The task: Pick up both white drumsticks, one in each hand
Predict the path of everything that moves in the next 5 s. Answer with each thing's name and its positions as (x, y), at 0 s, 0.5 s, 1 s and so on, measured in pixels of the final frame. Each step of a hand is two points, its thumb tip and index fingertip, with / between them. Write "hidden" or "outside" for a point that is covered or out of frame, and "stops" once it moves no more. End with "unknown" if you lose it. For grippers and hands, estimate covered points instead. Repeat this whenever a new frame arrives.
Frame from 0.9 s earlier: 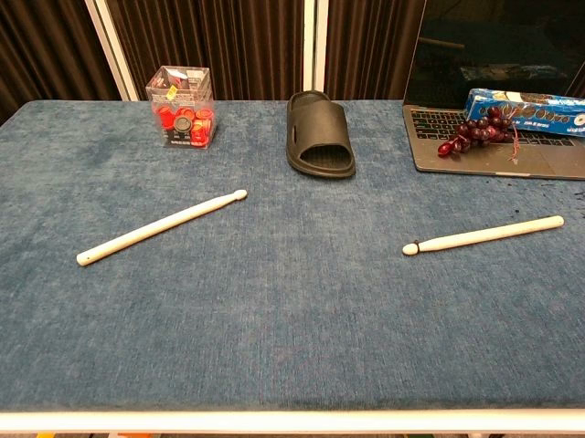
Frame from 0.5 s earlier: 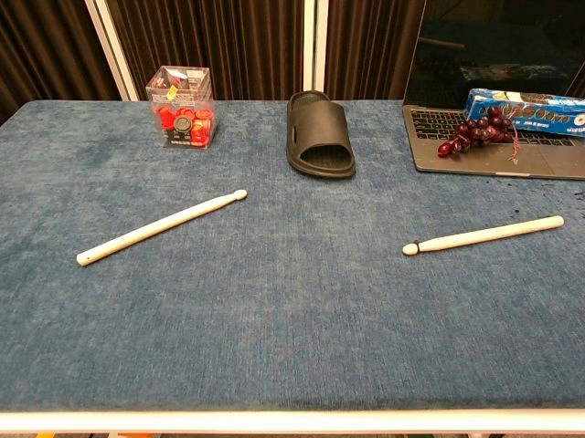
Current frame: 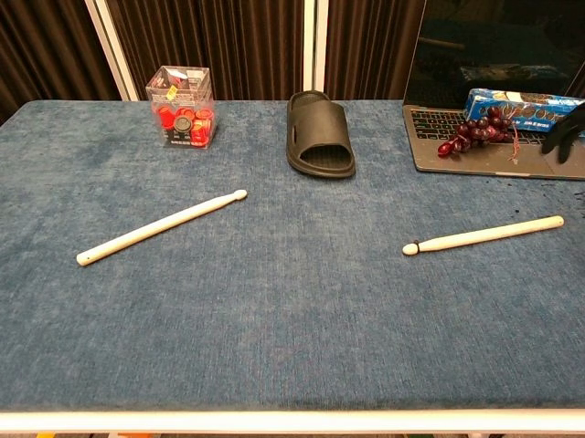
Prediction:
white drumstick with black band: (484, 235) (484, 235) (484, 235) (480, 230) (484, 212) (556, 94) (581, 73) (582, 84) (581, 92) (580, 98) (583, 99)
left robot hand: outside outside outside outside outside (24, 213)/(39, 164) (91, 253)/(101, 215) (121, 251)/(111, 229) (121, 256)/(104, 237) (118, 252)/(102, 238) (117, 246)/(102, 237)
right robot hand: (583, 187)/(545, 151) (547, 235)/(515, 202) (537, 236)/(521, 214) (532, 233)/(521, 217) (538, 221)/(527, 206) outside outside outside outside outside outside

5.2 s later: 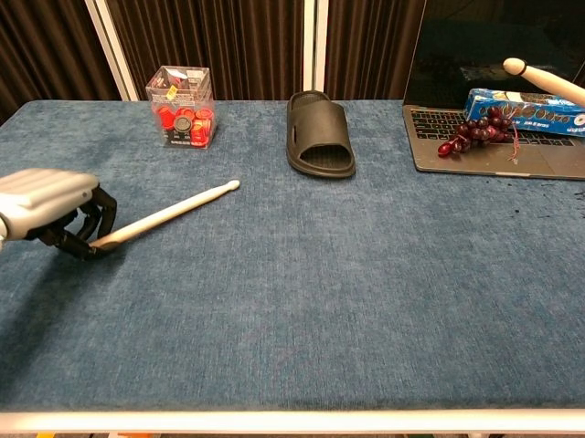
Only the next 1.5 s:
white drumstick with black band: (583, 99) (571, 131) (481, 119) (344, 82)
plain white drumstick: (159, 217) (174, 142) (203, 76) (280, 71)
left robot hand: (117, 245)/(102, 236) (122, 183)/(112, 174) (149, 139)/(144, 130) (218, 133)/(213, 122)
right robot hand: outside outside (534, 183)/(528, 164) (401, 166)/(396, 150)

